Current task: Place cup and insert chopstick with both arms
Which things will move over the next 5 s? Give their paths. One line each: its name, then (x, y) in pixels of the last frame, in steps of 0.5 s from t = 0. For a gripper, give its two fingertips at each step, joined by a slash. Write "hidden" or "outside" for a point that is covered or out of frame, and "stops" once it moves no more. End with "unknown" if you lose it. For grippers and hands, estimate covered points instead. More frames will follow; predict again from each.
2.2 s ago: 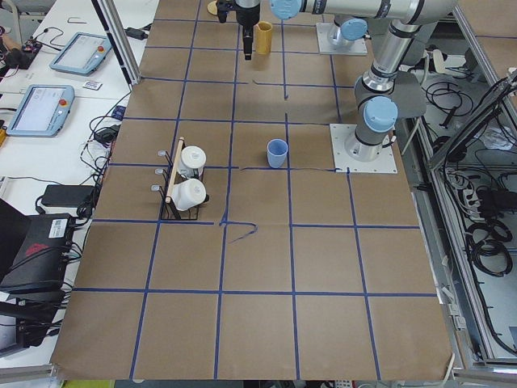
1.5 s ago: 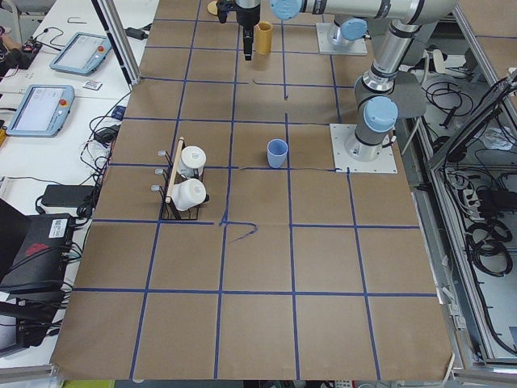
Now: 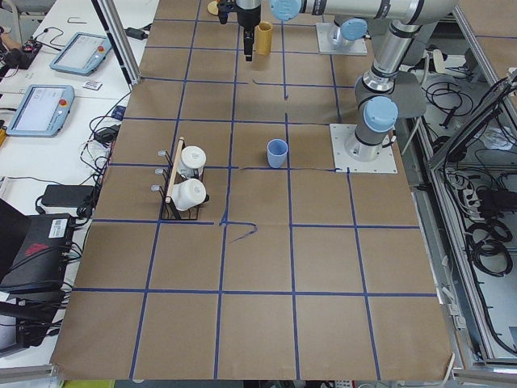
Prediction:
light blue cup: (277, 154) (277, 154) (277, 154) (277, 154) (277, 154) (277, 154) (277, 154) (276, 153) (273, 153) (271, 153) (263, 141)
right gripper: (249, 61)/(249, 57) (249, 69)/(249, 63) (249, 76)/(249, 70) (251, 89)/(251, 83) (255, 106)/(253, 100) (262, 126)/(259, 120) (267, 140)/(263, 135) (268, 145)/(265, 140) (269, 145)/(267, 140) (269, 144)/(268, 140) (263, 132)/(262, 128)
left gripper: outside outside outside outside (252, 15)/(250, 12) (253, 18)/(251, 14) (254, 19)/(252, 15) (253, 15)/(252, 13) (250, 10)/(249, 8) (248, 5)/(246, 3) (246, 2)/(245, 0)

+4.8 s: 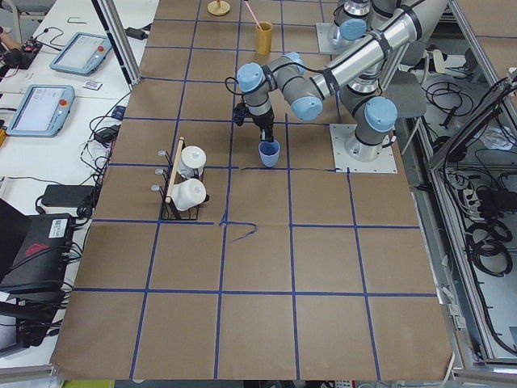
light blue cup: (269, 153) (254, 126) (239, 99) (225, 77) (216, 68) stops
right gripper: (269, 144)/(268, 140) (254, 117)/(254, 113) (239, 90)/(239, 86) (226, 67)/(226, 64) (217, 59)/(217, 56) (217, 60)/(217, 57) (219, 62)/(218, 59) (214, 62)/(215, 58) (210, 62)/(212, 58) (212, 66)/(212, 61) (224, 78)/(223, 73)

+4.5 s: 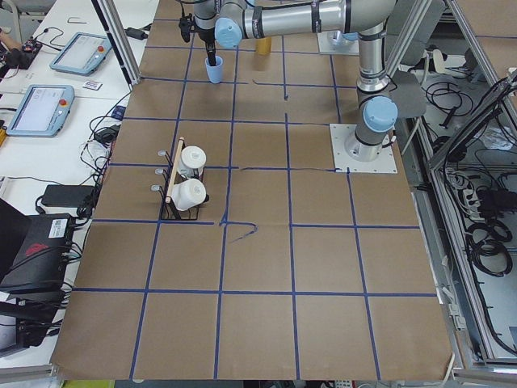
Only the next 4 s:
pink chopstick: hidden hidden (212, 36) (213, 38) (214, 44) (215, 49) stops
right gripper: (212, 66)/(212, 61) (224, 79)/(223, 74) (235, 91)/(234, 86) (241, 96)/(240, 90) (242, 94)/(240, 88) (243, 92)/(241, 86) (240, 87)/(239, 81) (237, 81)/(236, 75) (234, 77)/(233, 71)
left gripper: outside outside (211, 23)/(211, 19) (212, 26)/(212, 22) (213, 31)/(213, 28) (215, 37)/(215, 33) (214, 32)/(214, 28) (213, 24)/(213, 20) (212, 19)/(212, 15)

